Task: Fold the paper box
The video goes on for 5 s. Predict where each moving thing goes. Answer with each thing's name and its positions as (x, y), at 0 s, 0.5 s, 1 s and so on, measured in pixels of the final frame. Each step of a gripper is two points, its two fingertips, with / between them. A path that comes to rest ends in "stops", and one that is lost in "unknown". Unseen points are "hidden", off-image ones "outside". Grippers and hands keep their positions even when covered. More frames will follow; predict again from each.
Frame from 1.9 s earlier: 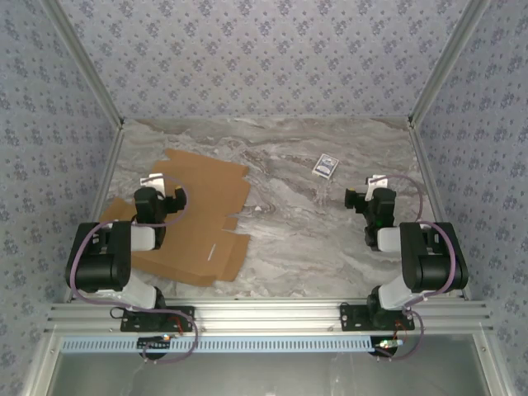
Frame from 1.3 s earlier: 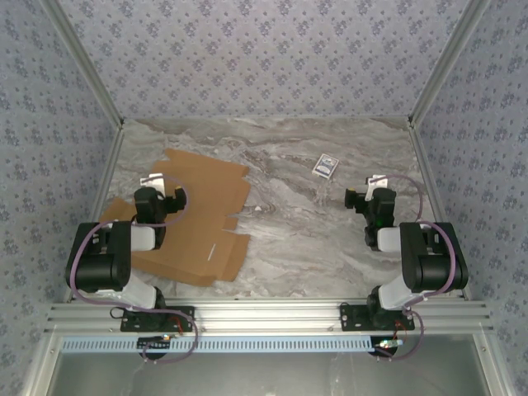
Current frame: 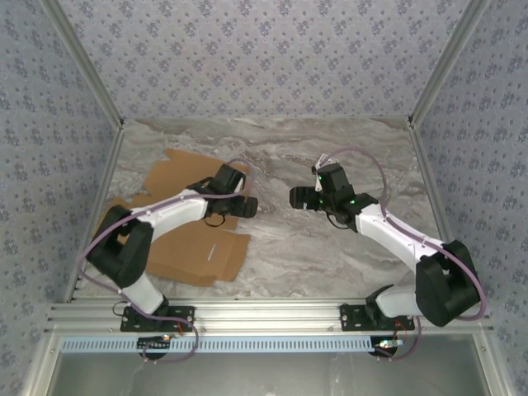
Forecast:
brown cardboard box blank: (180, 219) (184, 216) (187, 214) (193, 209) (201, 201) (206, 201) (225, 165) (216, 143) (211, 151) (210, 164) (212, 168)
robot's left gripper: (226, 202)/(250, 206) (229, 199)/(246, 205) (238, 201)/(243, 202) (252, 181)/(254, 181) (253, 172)/(254, 172) (237, 159)/(248, 160) (219, 122)/(243, 135) (250, 114)/(264, 140) (271, 110)/(278, 139) (280, 128)/(282, 142) (274, 123)/(274, 123)
robot's right gripper: (294, 195)/(319, 195) (293, 198)/(317, 198) (294, 201)/(318, 201) (278, 221)/(298, 219) (266, 231)/(278, 232) (275, 216)/(276, 216) (305, 175)/(305, 175) (306, 152)/(307, 151) (302, 144)/(302, 144) (299, 145)/(299, 144) (308, 149)/(329, 125)

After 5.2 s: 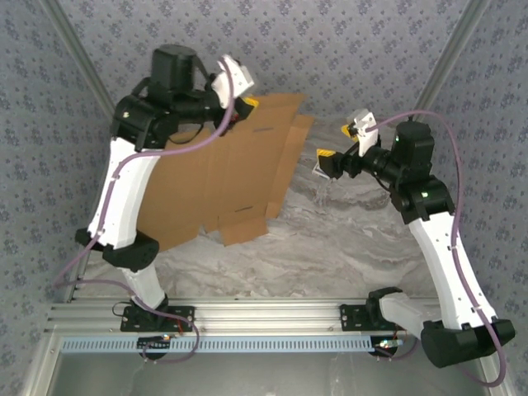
brown cardboard box blank: (213, 167) (217, 157) (218, 149) (235, 160) (252, 172) (255, 171) (259, 171) (262, 171) (264, 171) (264, 179) (267, 187)
robot's left gripper: (256, 104)/(256, 104) (230, 81)/(230, 81) (222, 72)/(222, 72) (188, 79)/(206, 84) (178, 114)/(202, 118) (192, 106)/(213, 125) (214, 114)/(217, 117) (216, 120)/(216, 120) (215, 118)/(216, 118) (215, 125)/(216, 125) (214, 133)/(218, 133)
robot's right gripper: (318, 151)/(341, 131) (300, 148)/(312, 134) (298, 141)/(299, 139) (302, 149)/(302, 149) (313, 161)/(313, 161) (316, 155)/(316, 155) (320, 148)/(321, 148) (321, 137)/(321, 136) (315, 130)/(316, 130) (311, 137)/(312, 137) (313, 142)/(313, 142)

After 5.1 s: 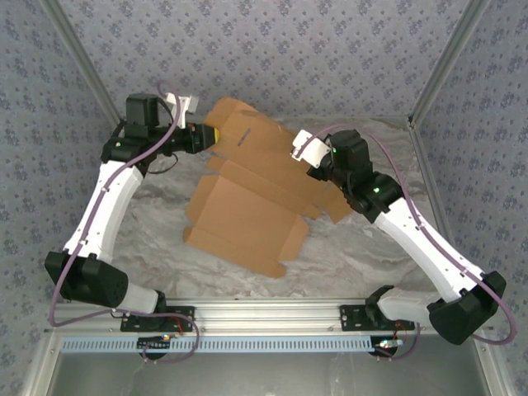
brown cardboard box blank: (268, 189) (276, 201) (277, 205) (278, 210) (278, 213) (278, 216) (278, 217) (278, 219) (275, 224) stops
robot's left gripper: (211, 133)/(217, 134) (182, 136)/(200, 135) (227, 177)/(243, 180) (258, 197)/(268, 200) (273, 200)/(278, 202) (270, 207)/(275, 209) (271, 209)/(274, 210) (273, 206)/(275, 206) (273, 204)/(275, 204) (272, 204)/(275, 204) (265, 209)/(273, 209)
robot's right gripper: (312, 145)/(313, 144) (313, 158)/(314, 158) (310, 162)/(311, 161) (310, 169)/(311, 169) (313, 175)/(313, 175) (314, 177)/(314, 176) (313, 178)/(314, 178) (300, 178)/(301, 178) (286, 184)/(286, 184) (283, 185)/(284, 185) (289, 174)/(290, 173)

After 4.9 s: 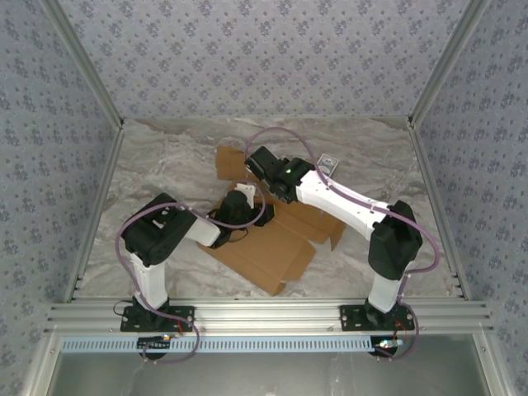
brown cardboard box blank: (271, 226) (274, 224) (281, 216) (284, 216) (286, 218) (286, 218) (286, 220) (286, 221) (285, 221) (284, 218) (283, 215)
robot's left gripper: (267, 207)/(274, 208) (248, 210)/(257, 210) (214, 190)/(226, 187) (219, 160)/(234, 157) (238, 161)/(252, 160) (248, 162)/(258, 160) (253, 161)/(259, 159) (252, 161)/(257, 159) (220, 166)/(233, 161) (220, 197)/(235, 198) (226, 185)/(242, 190)
robot's right gripper: (288, 176)/(288, 176) (294, 172)/(294, 172) (295, 168)/(295, 167) (297, 168)/(297, 168) (297, 169)/(297, 169) (296, 170)/(296, 170) (296, 172)/(296, 171) (296, 172)/(296, 172) (299, 173)/(300, 172) (306, 169)/(306, 169) (311, 176)/(311, 175)

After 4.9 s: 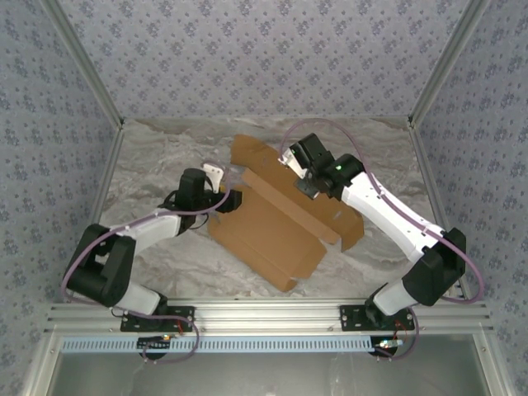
brown cardboard box blank: (283, 215) (281, 213) (282, 212) (281, 210) (283, 213) (284, 211) (288, 208) (289, 212) (289, 208) (295, 204) (295, 205)
robot's left gripper: (224, 189)/(241, 193) (235, 174)/(251, 180) (248, 173)/(256, 176) (258, 177)/(266, 182) (263, 183)/(271, 188) (253, 186)/(263, 191) (216, 171)/(231, 173) (189, 175)/(205, 171) (176, 170)/(191, 163) (192, 165)/(206, 162) (216, 164)/(227, 165)
robot's right gripper: (310, 176)/(311, 175) (311, 175)/(311, 174) (312, 174)/(313, 173) (311, 174)/(311, 174) (309, 176)/(310, 176) (313, 173)/(313, 172) (312, 164)/(313, 163) (298, 164)/(298, 164) (296, 161)/(296, 161) (300, 159)/(300, 158) (303, 159)/(303, 159)

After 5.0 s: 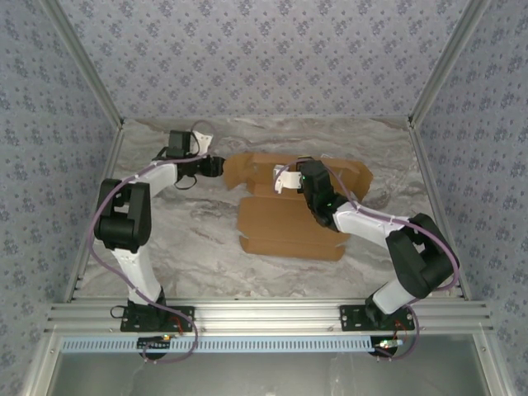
robot's left gripper: (215, 164)/(227, 165) (236, 169)/(245, 174) (240, 175)/(248, 180) (245, 177)/(253, 185) (249, 174)/(258, 182) (249, 171)/(260, 180) (250, 168)/(261, 176) (249, 167)/(260, 173) (248, 167)/(258, 169) stops

